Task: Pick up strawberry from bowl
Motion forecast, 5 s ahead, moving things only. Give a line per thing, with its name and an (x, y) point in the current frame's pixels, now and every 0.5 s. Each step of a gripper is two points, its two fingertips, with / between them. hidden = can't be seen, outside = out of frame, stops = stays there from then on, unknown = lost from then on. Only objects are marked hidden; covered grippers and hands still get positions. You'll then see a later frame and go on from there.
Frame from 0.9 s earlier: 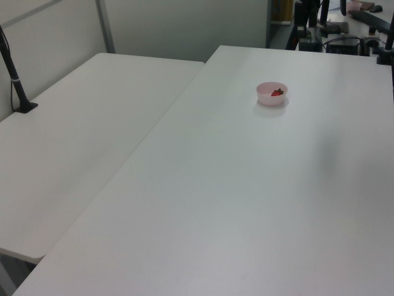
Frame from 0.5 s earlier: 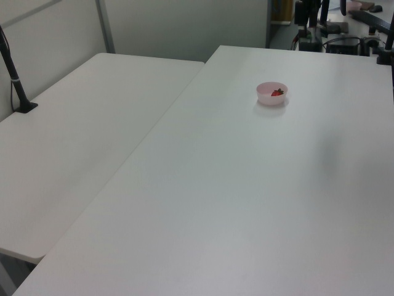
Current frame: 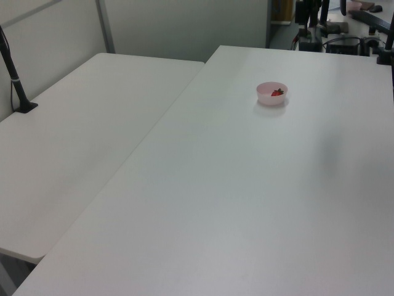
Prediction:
red strawberry: (277, 94) (277, 94) (277, 94) (277, 94) (277, 94) (277, 94) (277, 94) (277, 94) (273, 95) (273, 93) (271, 86)
gripper: (314, 25)/(303, 36) (314, 25)/(304, 35) (299, 38)/(290, 49) (282, 57)/(272, 67) (277, 75)/(262, 81) (286, 85)/(270, 88) (284, 89)/(268, 92) (284, 95)/(269, 99) (280, 98)/(265, 101) (277, 96)/(267, 99) (277, 88)/(266, 91)

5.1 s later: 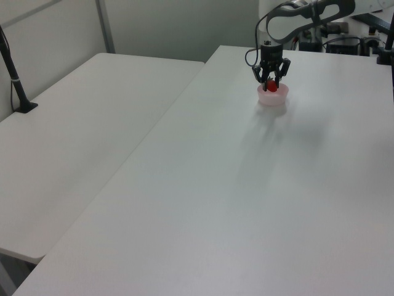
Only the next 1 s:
red strawberry: (271, 85) (289, 86) (308, 87)
gripper: (276, 88)/(266, 90) (288, 76)/(278, 80) (311, 69)/(301, 74)

